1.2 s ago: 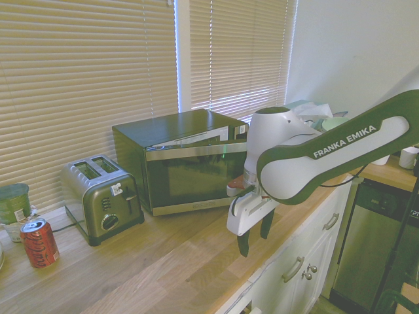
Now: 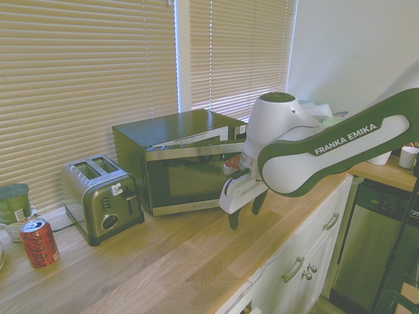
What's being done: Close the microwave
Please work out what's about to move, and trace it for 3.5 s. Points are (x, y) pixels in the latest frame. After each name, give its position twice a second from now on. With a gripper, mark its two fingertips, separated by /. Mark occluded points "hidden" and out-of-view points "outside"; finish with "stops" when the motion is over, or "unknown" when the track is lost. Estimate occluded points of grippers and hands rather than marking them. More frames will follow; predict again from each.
microwave door: (200, 178) (200, 178) (200, 177) (200, 176) (200, 175) (196, 173) (192, 169) (192, 169)
robot gripper: (234, 230)/(255, 214) (222, 196)/(244, 184) (215, 179)/(238, 169) (212, 170)/(234, 162) (208, 161)/(231, 155) (203, 158)/(226, 151) (197, 154)/(220, 147) (195, 167)/(218, 158)

